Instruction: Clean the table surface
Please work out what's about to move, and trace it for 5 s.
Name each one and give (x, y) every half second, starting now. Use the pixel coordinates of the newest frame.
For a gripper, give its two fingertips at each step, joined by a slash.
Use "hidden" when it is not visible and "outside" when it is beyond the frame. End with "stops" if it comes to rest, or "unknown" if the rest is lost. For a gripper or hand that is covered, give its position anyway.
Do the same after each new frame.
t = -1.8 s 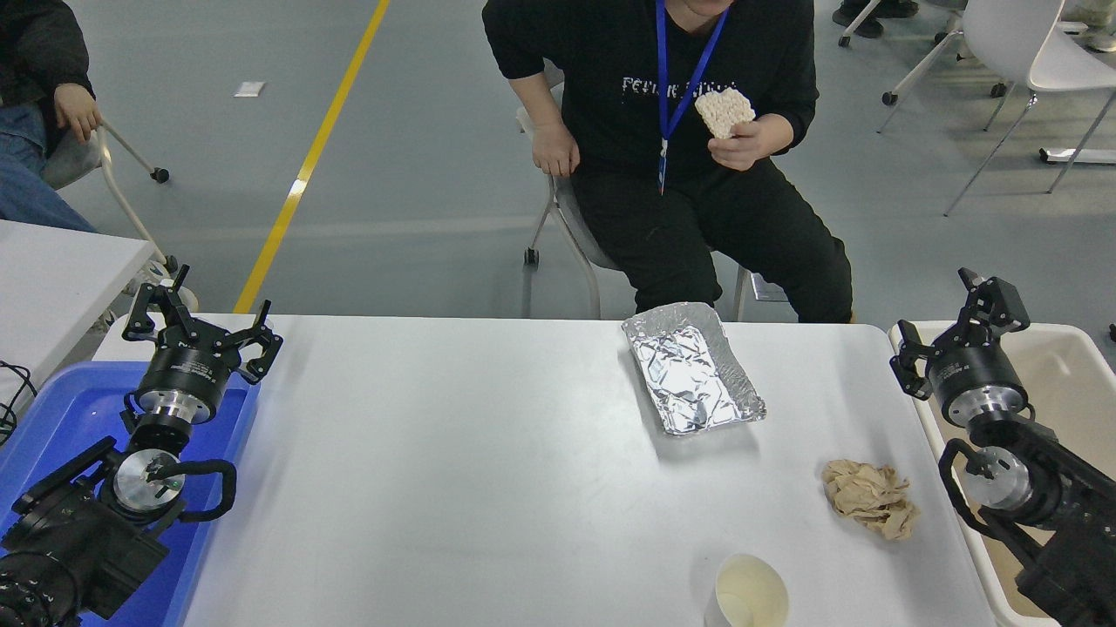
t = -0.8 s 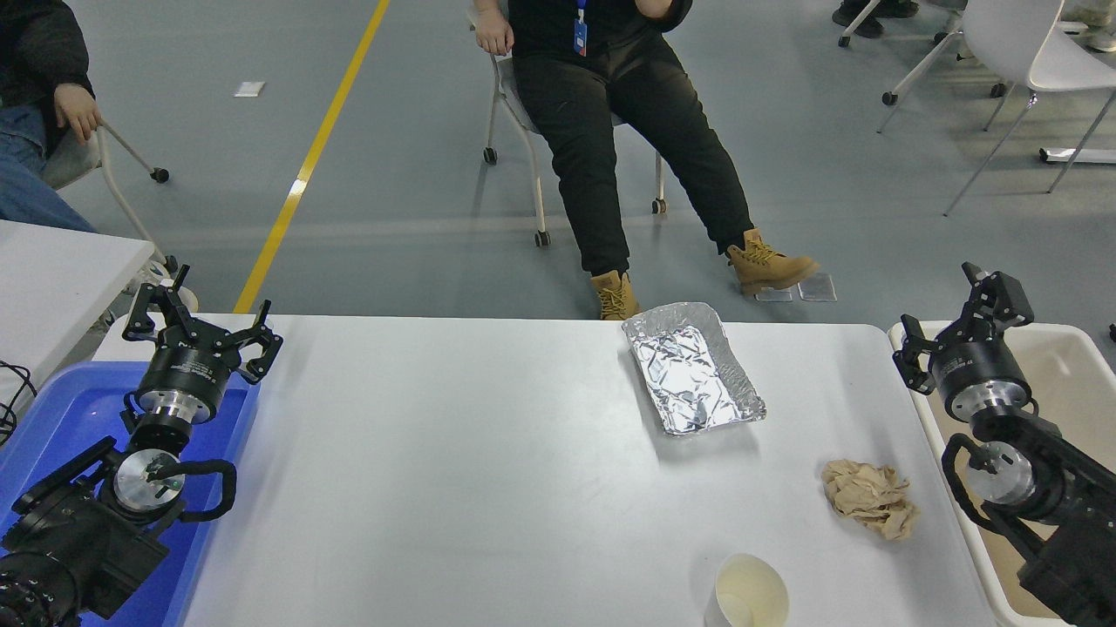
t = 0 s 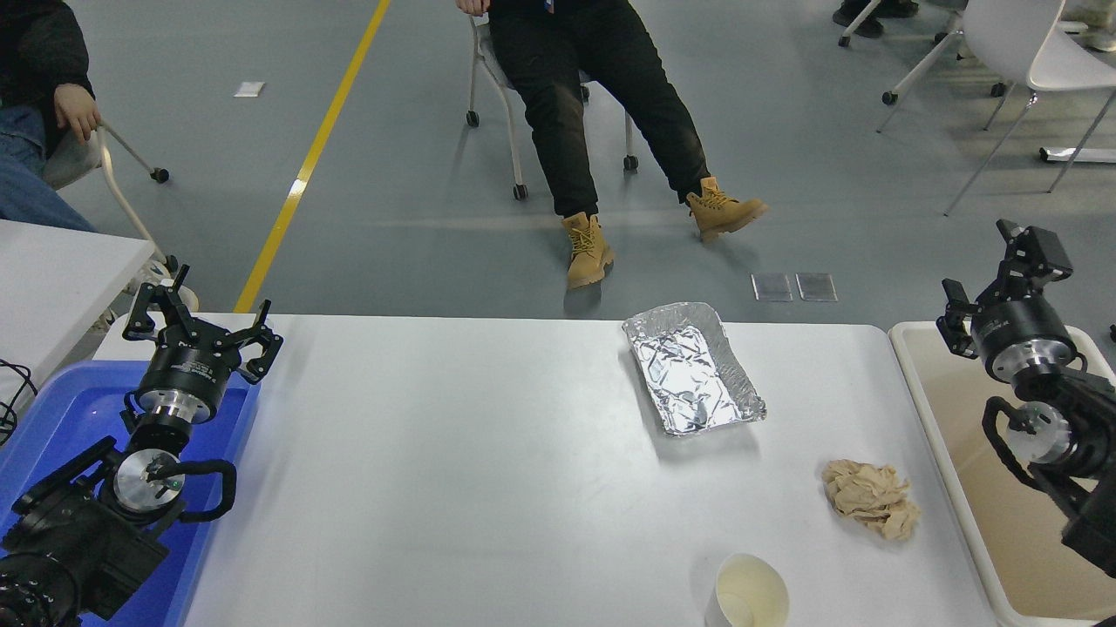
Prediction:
white paper cup: (746, 601) (746, 601) (746, 601) (746, 601) (746, 601) (746, 601) (746, 601) (748, 600) (755, 596) (762, 592) (772, 586)
robot's right gripper: (1011, 216)/(957, 269) (1066, 135)/(1022, 203) (976, 141)/(986, 196) (794, 303)/(838, 297) (750, 453)/(788, 411) (762, 557)/(792, 505) (761, 601)/(794, 554) (760, 589)/(797, 556) (773, 608)/(811, 580) (771, 594)/(776, 589) (777, 585)/(777, 585)

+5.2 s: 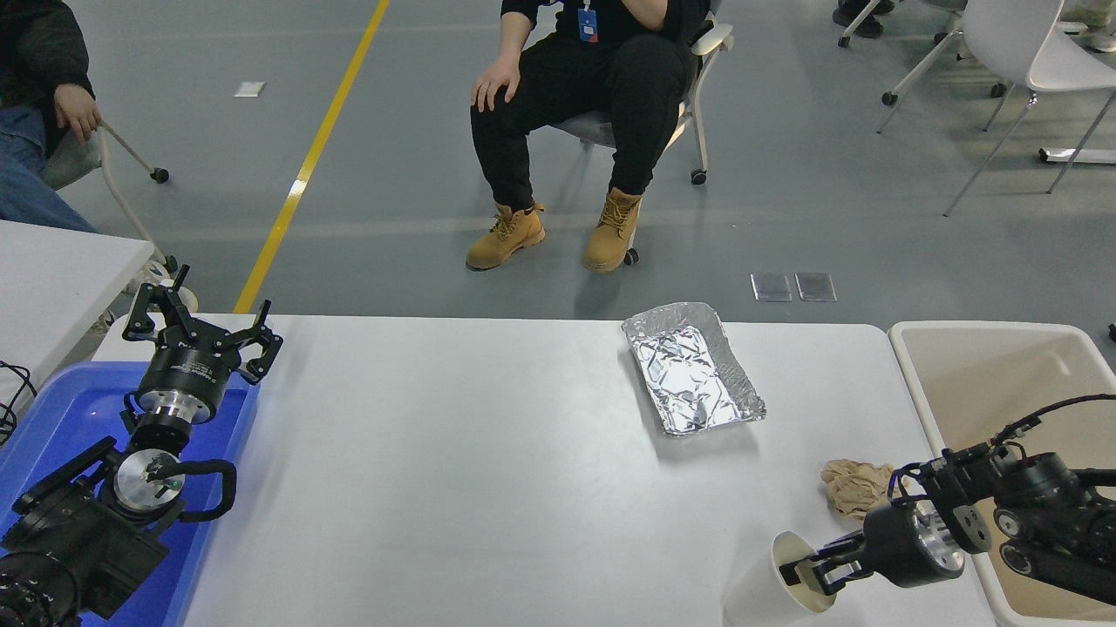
white paper cup: (776, 583) (754, 496) (714, 348) (771, 238) (913, 151) (1078, 211) hidden hidden (1079, 452) (1034, 462) hidden
robot's right gripper: (775, 580)/(775, 580) (746, 481)/(746, 481) (713, 344)/(713, 344) (754, 193)/(754, 193) (950, 142)/(950, 142) outside outside outside (1081, 468)/(1081, 468) (1043, 470)/(1044, 471) (1034, 442)/(1077, 486)

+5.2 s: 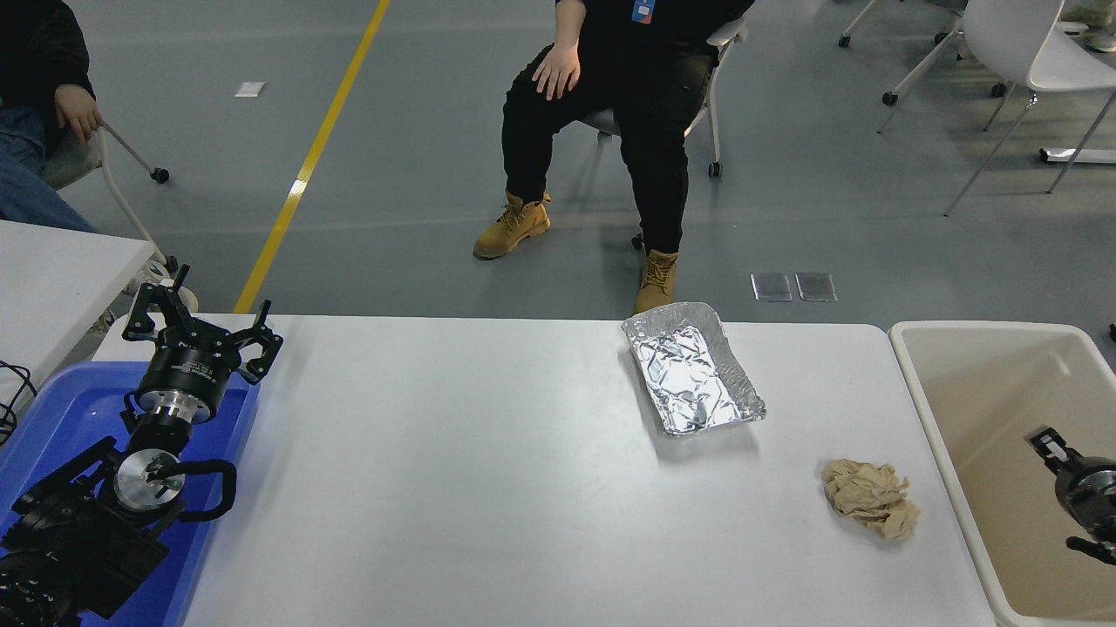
robot's right gripper: (1039, 433)/(1092, 489) (1071, 381)/outside outside outside outside/(1069, 48) (1006, 59)/(928, 120) (943, 138)/(876, 190) (902, 191)/(841, 238) (910, 201)/(850, 248) (943, 165)/(899, 224) (831, 156)/(847, 210)

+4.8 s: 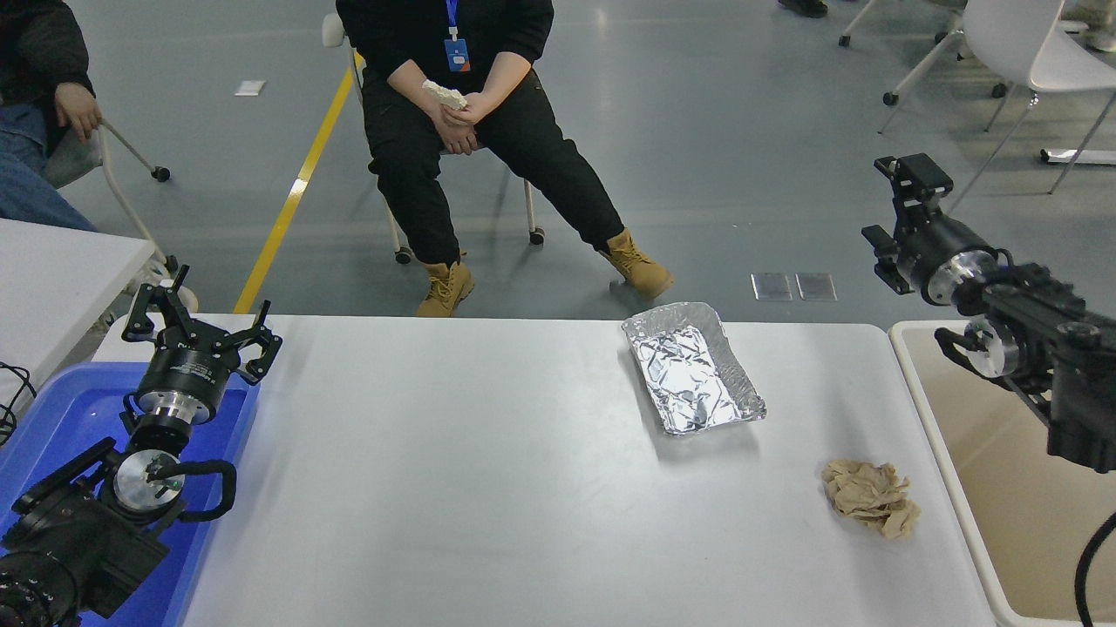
aluminum foil tray: (692, 369) (692, 369) (692, 369) (692, 369) (692, 369) (692, 369) (687, 371) (679, 360) (703, 291) (774, 190) (883, 125)
robot's right gripper: (880, 152)/(868, 214) (773, 202)/(814, 234) (689, 313)/(742, 309) (676, 356)/(725, 344) (702, 374)/(747, 364) (720, 392)/(737, 389) (728, 402)/(728, 402) (725, 400)/(725, 400) (738, 324)/(738, 324) (802, 231)/(802, 231) (909, 171)/(909, 171)

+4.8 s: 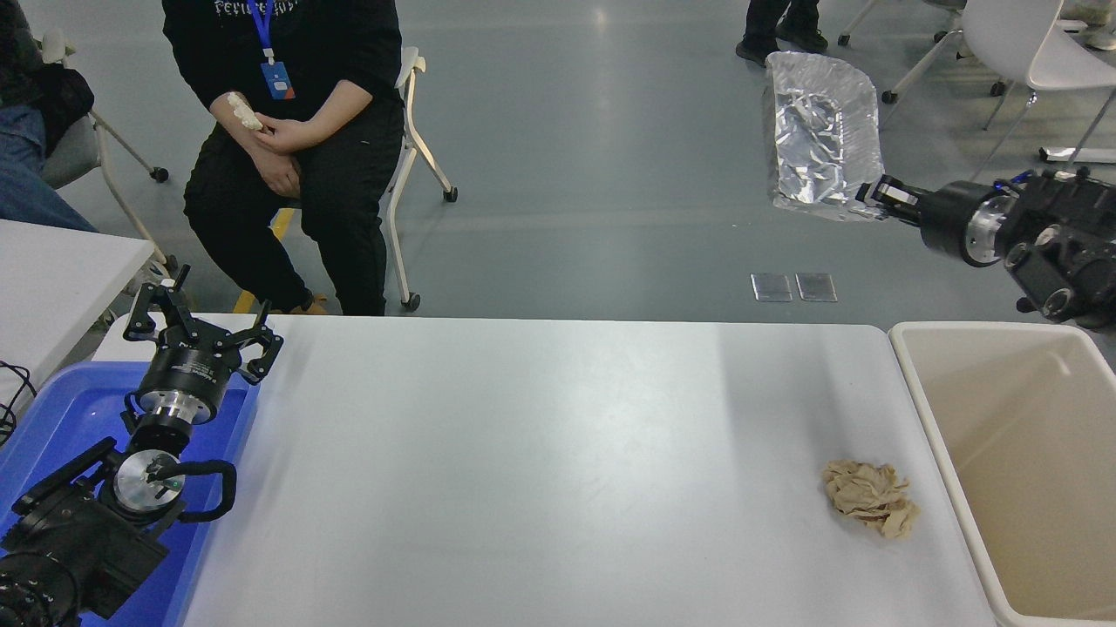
aluminum foil tray: (823, 138) (966, 108) (1062, 195) (1110, 293) (1114, 385) (1090, 439) (1058, 453) (1034, 472) hidden hidden hidden
robot's right gripper: (856, 188)/(856, 188) (996, 167)/(996, 167) outside outside outside outside (1083, 511)/(1083, 511) (1066, 500)/(1085, 515) (1066, 464)/outside (1100, 360)/outside outside

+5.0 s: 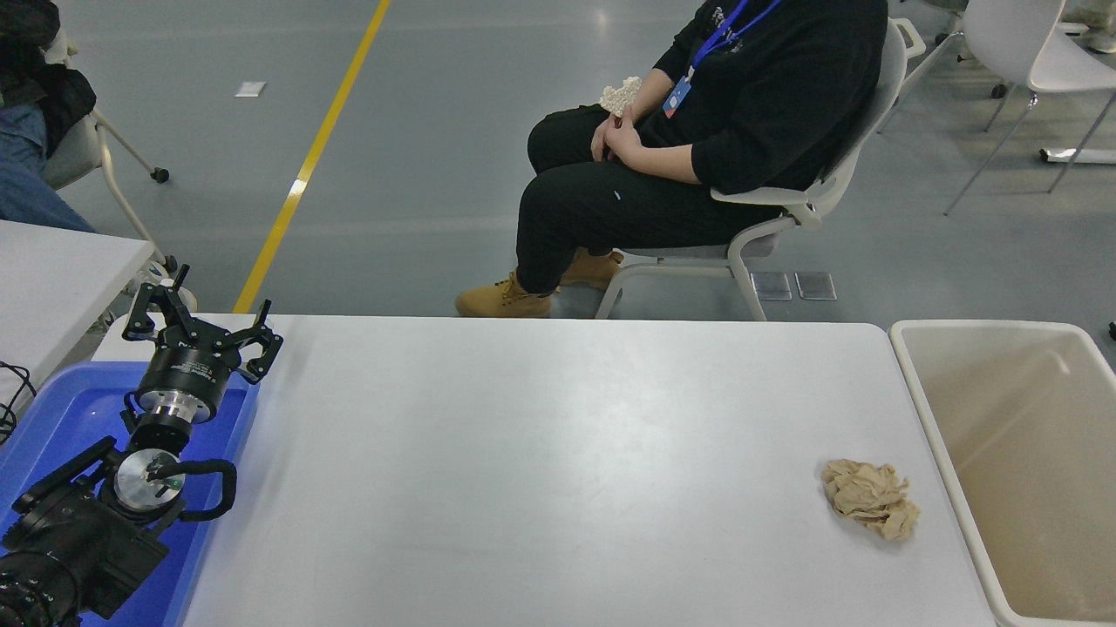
robot's right gripper: outside outside outside/(1085, 18) (1054, 65)/(965, 123) (1014, 189)/(937, 233) (1002, 211)/(931, 255) (1023, 205)/(953, 252) (1094, 198)/(1034, 255) (980, 228)/(1003, 278) (923, 296)/(977, 305) (886, 409)/(931, 399)

